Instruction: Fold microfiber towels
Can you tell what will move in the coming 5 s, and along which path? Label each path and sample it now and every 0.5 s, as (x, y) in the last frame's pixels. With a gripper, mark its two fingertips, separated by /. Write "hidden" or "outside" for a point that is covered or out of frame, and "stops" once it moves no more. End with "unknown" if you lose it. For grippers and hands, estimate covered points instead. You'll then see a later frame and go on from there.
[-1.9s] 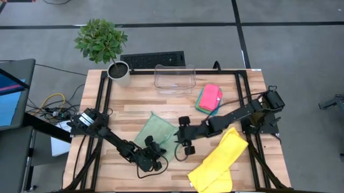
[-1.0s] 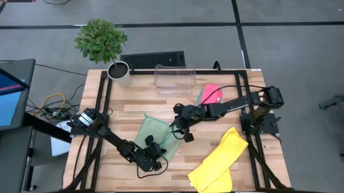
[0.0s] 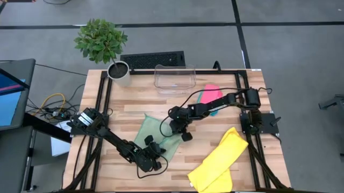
robot's left gripper: (164, 150)/(164, 150) (164, 150)/(164, 150) (163, 150)/(163, 150) (163, 149)/(163, 149) (163, 149)/(163, 149) (164, 149)/(164, 149) (163, 149)/(163, 149) (163, 149)/(163, 149) (163, 151)/(163, 151) (161, 154)/(161, 154) (157, 149)/(157, 149)
robot's right gripper: (173, 134)/(173, 132) (168, 125)/(168, 124) (171, 129)/(169, 124) (167, 140)/(163, 134) (170, 141)/(166, 136) (171, 135)/(171, 135) (169, 130)/(168, 128) (166, 128)/(165, 123) (168, 138)/(167, 133) (166, 140)/(165, 136) (165, 140)/(165, 136)

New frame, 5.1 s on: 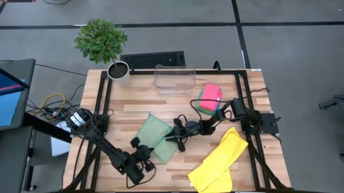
light green microfiber towel: (157, 138) (161, 138) (166, 140) (167, 140) (167, 141) stops
robot's left gripper: (154, 149)/(154, 149) (150, 146)/(150, 146) (156, 151)/(156, 151) (156, 150)/(156, 150) (156, 148)/(156, 148) (156, 148)/(156, 148) (157, 150)/(157, 150) (161, 151)/(161, 151) (170, 157)/(170, 157) (168, 157)/(168, 157) (167, 157)/(167, 157)
robot's right gripper: (166, 141)/(165, 137) (166, 152)/(165, 148) (164, 159)/(164, 154) (167, 156)/(167, 152) (166, 156)/(166, 155) (165, 160)/(165, 159) (166, 162)/(166, 159) (166, 165)/(165, 157) (174, 164)/(174, 159) (173, 163)/(173, 159) (168, 148)/(169, 144)

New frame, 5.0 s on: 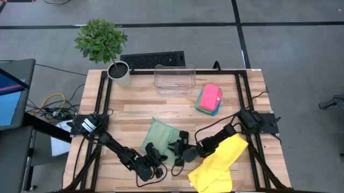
robot's left gripper: (167, 157)/(167, 157) (167, 158)/(167, 158) (167, 158)/(167, 158) (167, 158)/(167, 158) (167, 154)/(167, 154) (167, 158)/(167, 158) (165, 159)/(165, 159) (153, 150)/(153, 150) (142, 149)/(142, 149) (140, 150)/(142, 152) (141, 150)/(144, 153)
robot's right gripper: (168, 148)/(169, 144) (172, 139)/(173, 135) (174, 135)/(175, 131) (174, 132)/(175, 128) (172, 156)/(172, 152) (169, 167)/(169, 163) stops

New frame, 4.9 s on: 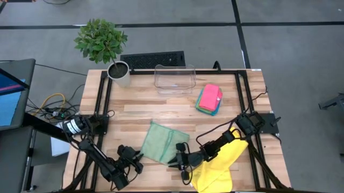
light green microfiber towel: (165, 144) (165, 144) (167, 143) (172, 144) (175, 145) (176, 146) (177, 147) (179, 148) (180, 149) (181, 150) (183, 151)
robot's left gripper: (141, 151)/(144, 153) (142, 149)/(142, 150) (146, 147)/(146, 147) (158, 153)/(158, 153) (169, 159)/(169, 159) (172, 162)/(172, 162) (174, 161)/(174, 161) (176, 160)/(176, 160) (180, 165)/(180, 165) (181, 166)/(181, 167) (182, 169)/(182, 171)
robot's right gripper: (169, 166)/(169, 162) (169, 169)/(168, 165) (170, 158)/(170, 154) (171, 156)/(171, 152) (171, 156)/(171, 153) (171, 157)/(171, 153) (178, 160)/(178, 156) (184, 158)/(184, 154) (176, 150)/(176, 145) (178, 153)/(178, 149) (183, 154)/(184, 151)

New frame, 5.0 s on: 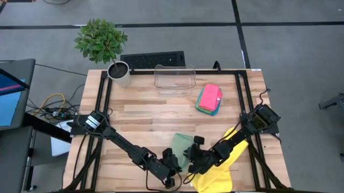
light green microfiber towel: (183, 151) (184, 151) (184, 151) (185, 151) (187, 150) (188, 148) (186, 142) (179, 131) (177, 128) stops
robot's left gripper: (182, 169)/(182, 171) (184, 169)/(185, 176) (177, 163)/(178, 169) (175, 163)/(176, 167) (179, 159)/(179, 163) (179, 155)/(180, 159) (173, 148)/(174, 152) (152, 125)/(155, 129) (154, 124)/(159, 131) (161, 133)/(165, 140) (159, 131)/(163, 138)
robot's right gripper: (183, 154)/(184, 151) (187, 153)/(187, 150) (184, 160)/(184, 156) (183, 172)/(183, 169) (185, 171)/(185, 168) (187, 154)/(188, 151) (188, 140)/(189, 138) (177, 126)/(178, 124) (189, 116)/(192, 109) (183, 117)/(185, 110) (182, 111)/(184, 104)

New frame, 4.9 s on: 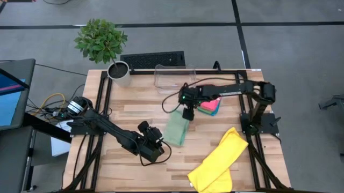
light green microfiber towel: (177, 128) (177, 128) (177, 128) (184, 128) (201, 112) (208, 102) (211, 96) stops
robot's left gripper: (159, 131)/(163, 138) (159, 131)/(163, 137) (158, 129)/(163, 136) (157, 129)/(161, 135) (157, 128)/(161, 134) (156, 127)/(160, 133) (155, 125)/(159, 132) stops
robot's right gripper: (184, 112)/(186, 105) (180, 118)/(181, 110) (181, 119)/(181, 114) (186, 119)/(186, 119) (203, 104)/(203, 103) (215, 89)/(215, 88) (215, 86)/(215, 85) (216, 83)/(216, 83) (218, 82)/(218, 81) (217, 82)/(218, 78) (205, 78)/(208, 73)

